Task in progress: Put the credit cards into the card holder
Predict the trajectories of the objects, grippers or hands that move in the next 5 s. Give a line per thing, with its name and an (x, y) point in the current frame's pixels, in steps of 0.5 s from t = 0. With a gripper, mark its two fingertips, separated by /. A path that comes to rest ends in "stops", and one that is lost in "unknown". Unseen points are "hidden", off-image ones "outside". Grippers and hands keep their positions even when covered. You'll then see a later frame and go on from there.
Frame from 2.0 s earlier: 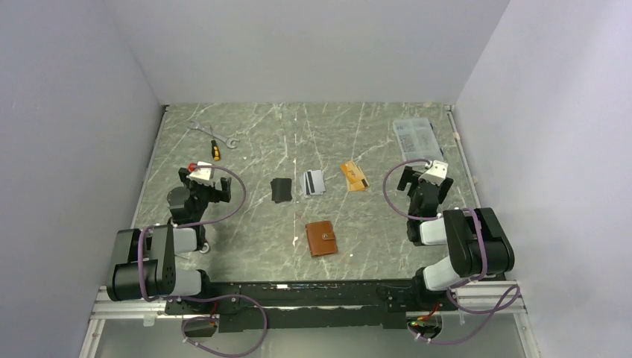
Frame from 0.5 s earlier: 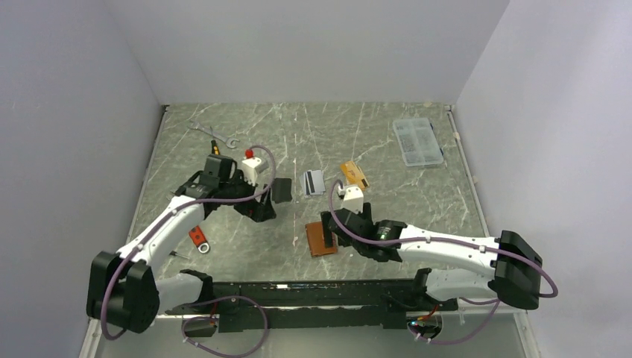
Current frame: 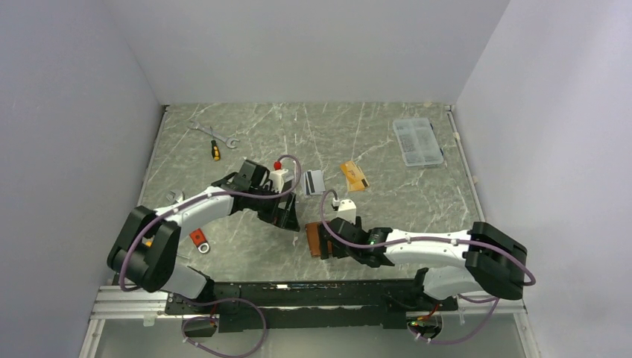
brown leather card holder: (321, 238) (316, 236) (314, 234) (312, 232) (312, 221) (311, 210) hidden (301, 207) (308, 201) (310, 195) (311, 201)
robot's left gripper: (282, 222)/(299, 229) (290, 226)/(305, 232) (298, 231)/(309, 234) (304, 234)/(313, 236) (309, 238)/(309, 238) (311, 218)/(311, 218) (305, 215)/(306, 215) (306, 215)/(306, 215) (305, 214)/(305, 214) (307, 208)/(307, 208) (306, 216)/(307, 216)
robot's right gripper: (320, 246)/(344, 242) (305, 246)/(324, 242) (318, 239)/(333, 237) (318, 240)/(323, 240) (319, 241)/(323, 241) (318, 221)/(335, 214) (316, 216)/(332, 207) (315, 216)/(329, 205) (311, 211)/(320, 204) (314, 200)/(315, 200) (335, 194)/(335, 194)

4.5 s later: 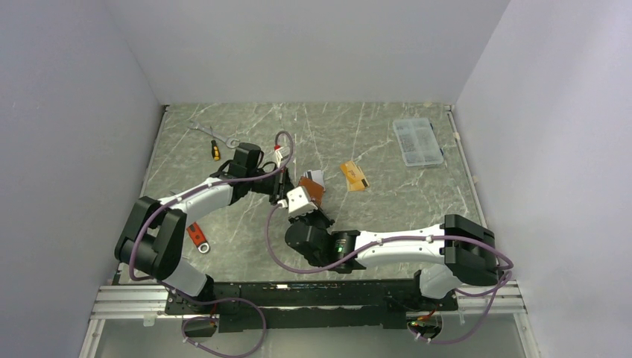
brown leather card holder: (310, 195) (311, 201) (313, 207) (314, 213) (315, 213) (317, 217) (323, 231) (329, 238) stops
robot's left gripper: (307, 208)/(307, 208) (306, 216)/(307, 216) (309, 218)/(310, 218) (314, 222)/(314, 222) (314, 221)/(314, 221) (311, 222)/(319, 220) (298, 219)/(314, 224) (265, 191)/(284, 195) (261, 190)/(278, 191) (261, 188)/(268, 189) (269, 187)/(277, 189)
robot's right gripper: (314, 200)/(315, 200) (335, 194)/(336, 194) (336, 210)/(353, 210) (320, 217)/(342, 219) (328, 213)/(334, 215) (335, 219)/(335, 219) (336, 228)/(337, 228) (338, 218)/(354, 220) (297, 183)/(304, 183) (284, 186)/(295, 187) (284, 184)/(293, 186)

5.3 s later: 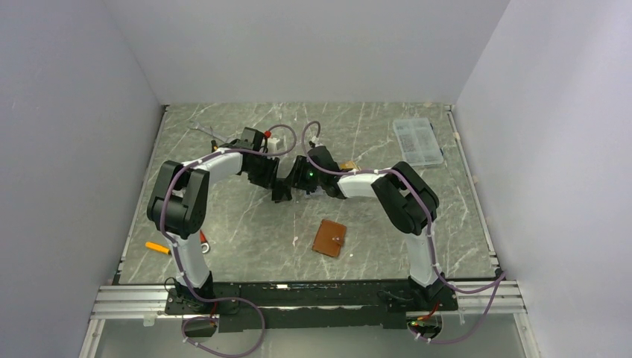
black credit card: (281, 190) (283, 191) (284, 193) (283, 199) stops
robot's left gripper: (269, 187)/(276, 189) (274, 188)/(279, 189) (276, 189)/(276, 189) (277, 198)/(277, 198) stops
robot's right gripper: (285, 183)/(293, 185) (286, 184)/(293, 186) (287, 186)/(294, 189) (286, 188)/(293, 191) (290, 196)/(295, 198) (289, 197)/(294, 199) (288, 192)/(295, 194) stops

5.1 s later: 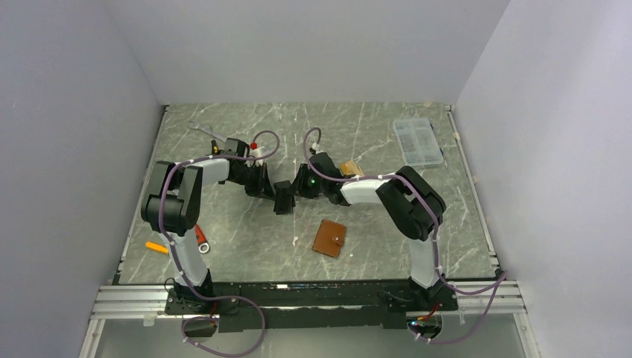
black credit card: (282, 201) (283, 201) (284, 202) (284, 181) (283, 178) (282, 175) (282, 171) (282, 168) (280, 172) (277, 181) (277, 178)
robot's left gripper: (276, 198)/(276, 198) (274, 197)/(277, 197) (272, 190)/(278, 189) (274, 193)/(282, 191) (280, 193)/(281, 192) (278, 190)/(278, 190) (278, 185)/(278, 185) (278, 183)/(278, 183) (276, 183)/(277, 179) (274, 178)/(274, 175) (274, 175)/(274, 174)
robot's right gripper: (288, 191)/(291, 192) (287, 189)/(287, 189) (289, 190)/(289, 190) (288, 172)/(288, 172) (286, 169)/(286, 169) (287, 172)/(289, 173) (281, 179)/(286, 182) (281, 177)/(282, 178) (283, 183)/(283, 183) (277, 189)/(278, 189) (277, 186)/(277, 186)

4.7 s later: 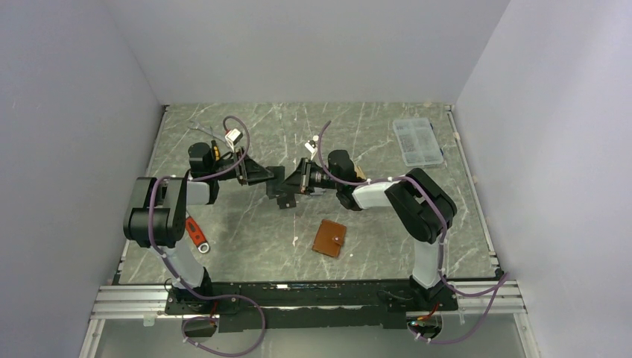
black credit card: (275, 181) (278, 176) (280, 172) (283, 168) (286, 165) (289, 169) (292, 173) (292, 168) (291, 164) (285, 167) (282, 164)
robot's right gripper: (277, 188)/(277, 188) (277, 185)/(277, 185) (280, 180)/(281, 180) (283, 170)/(284, 171) (292, 168)/(293, 168) (292, 172)/(292, 172) (302, 174)/(302, 174) (296, 174)/(296, 174) (300, 168)/(300, 168) (295, 172)/(295, 172) (290, 170)/(290, 170)

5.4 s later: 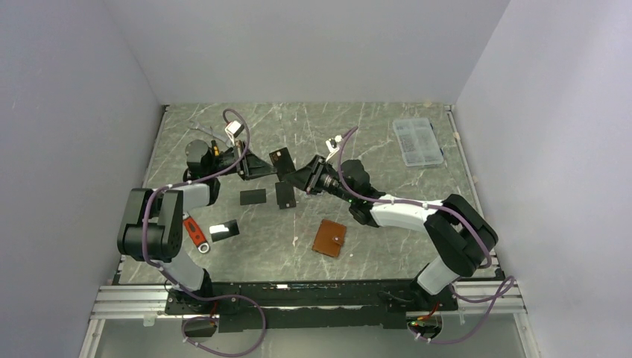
black credit card: (282, 164) (285, 166) (291, 174) (319, 229) hidden (349, 254) (352, 254) (355, 253) stops
robot's left gripper: (277, 170)/(277, 170) (278, 173)/(278, 173) (280, 176)/(280, 176) (288, 191)/(293, 193) (285, 198)/(290, 201) (296, 209)/(300, 213) (312, 221)/(320, 240) (325, 220)/(335, 245) (332, 225)/(343, 250) (335, 225)/(345, 250) (337, 227)/(344, 246)
robot's right gripper: (284, 177)/(287, 178) (287, 161)/(290, 162) (291, 170)/(291, 170) (318, 223)/(318, 223) (336, 233)/(336, 233) (348, 238)/(349, 238) (357, 248)/(357, 248) (359, 249)/(359, 249) stops

